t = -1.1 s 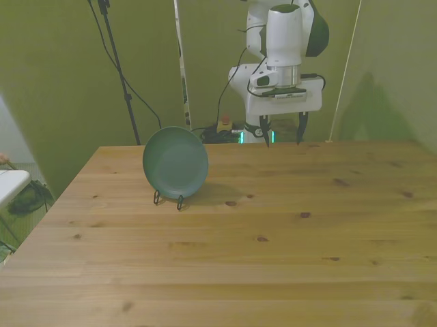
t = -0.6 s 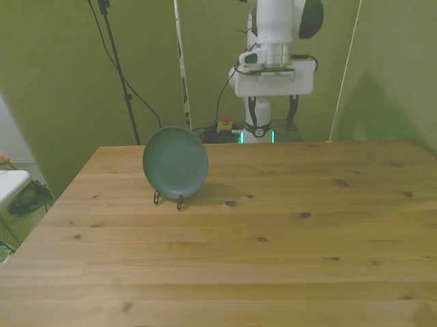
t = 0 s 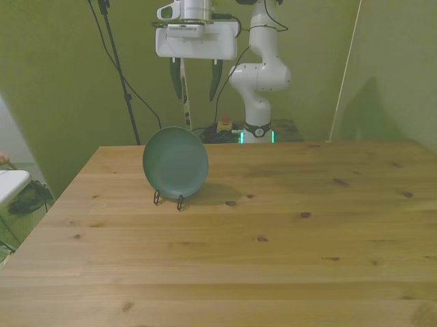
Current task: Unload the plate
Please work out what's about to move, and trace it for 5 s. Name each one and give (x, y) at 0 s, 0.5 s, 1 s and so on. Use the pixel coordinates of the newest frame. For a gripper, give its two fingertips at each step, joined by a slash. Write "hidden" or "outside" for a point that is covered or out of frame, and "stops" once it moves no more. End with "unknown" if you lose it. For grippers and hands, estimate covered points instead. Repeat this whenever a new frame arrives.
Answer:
green plate: (175, 163) (175, 163) (175, 163) (175, 163) (175, 163) (175, 163) (176, 163) (177, 162) (172, 158) (161, 147) (167, 178)
gripper: (181, 96)/(210, 99) (147, 99)/(178, 96) (162, 113)/(192, 100) (173, 134)/(198, 115) (183, 141)/(205, 120) (185, 144)/(206, 123) (188, 142)/(204, 126) (189, 139)/(196, 132) (189, 134)/(189, 134) (182, 123)/(182, 123) (186, 116)/(186, 116)

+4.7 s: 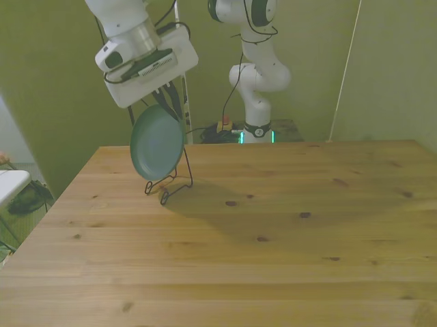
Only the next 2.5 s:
green plate: (157, 143) (171, 193) (185, 243) (187, 276) (182, 279) (181, 280)
gripper: (178, 116)/(178, 116) (197, 136)/(197, 136) (230, 232)/(230, 232) (234, 278)/(234, 278) (231, 279)/(231, 279) unknown

